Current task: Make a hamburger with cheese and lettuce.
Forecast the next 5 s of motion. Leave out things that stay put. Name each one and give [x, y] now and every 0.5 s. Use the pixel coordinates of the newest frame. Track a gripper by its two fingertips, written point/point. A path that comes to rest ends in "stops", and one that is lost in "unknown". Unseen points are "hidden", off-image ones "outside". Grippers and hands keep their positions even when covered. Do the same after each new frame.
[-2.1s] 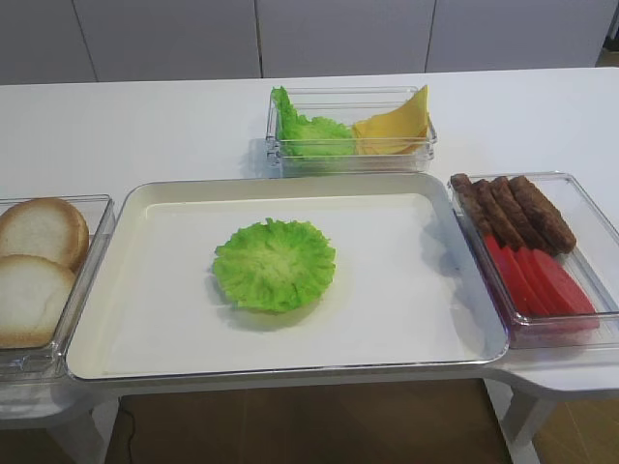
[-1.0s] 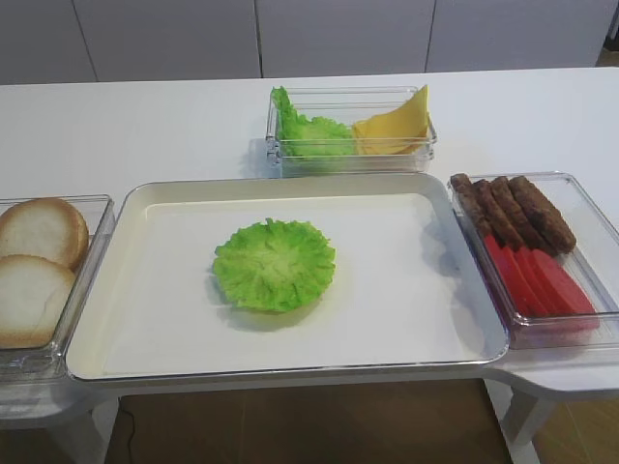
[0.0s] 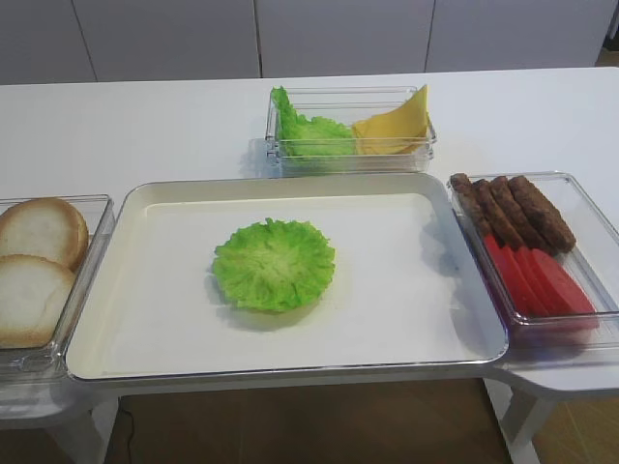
red tomato slice: [507, 276] [507, 276] [507, 276] [507, 276] [507, 276] [507, 276] [509, 276] [513, 277] [514, 276] [517, 270] [538, 242]
robot's right gripper: outside outside [612, 70]/outside [488, 200]/[535, 200] [466, 266]/[509, 260] [464, 268]/[497, 262] [472, 267]/[492, 263] [486, 266]/[496, 264] [488, 265]/[495, 263] [500, 245]/[507, 244] [528, 214]/[536, 214]

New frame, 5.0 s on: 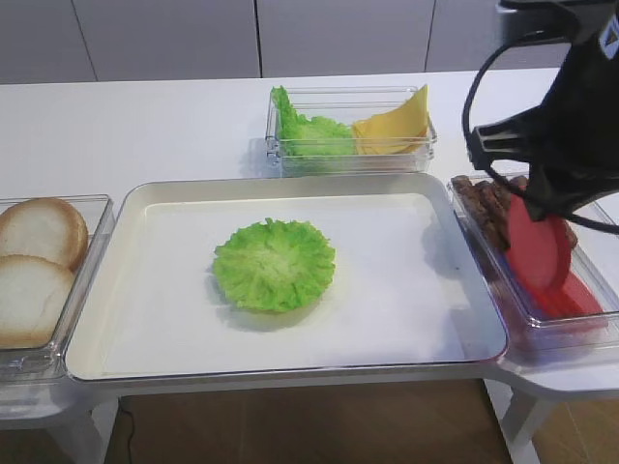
red tomato slice: [538, 242] [527, 181] [437, 163] [348, 193] [319, 218] [308, 231] [303, 235] [277, 260] stops
robot's right gripper: [528, 214]/[536, 214] [529, 143]/[537, 142] [419, 135]/[427, 134] [324, 166]/[330, 164] [295, 203]/[300, 200] [285, 216]/[291, 213] [280, 219]/[292, 212] [244, 237]/[286, 219] [265, 223]/[311, 204] [436, 101]/[484, 96] outside

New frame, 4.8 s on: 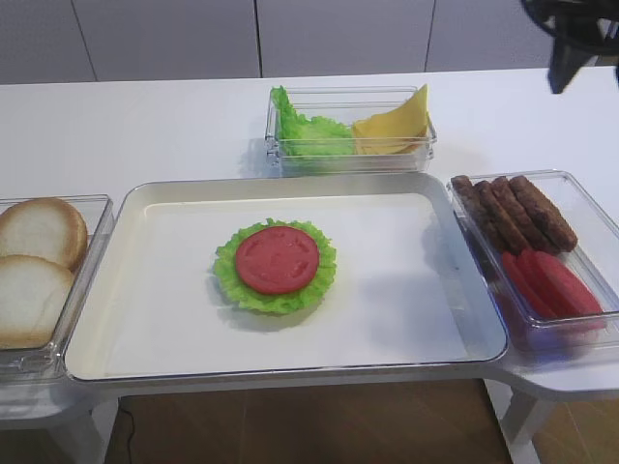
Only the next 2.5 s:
robot's right gripper: [549, 85]/[604, 86] outside outside stops

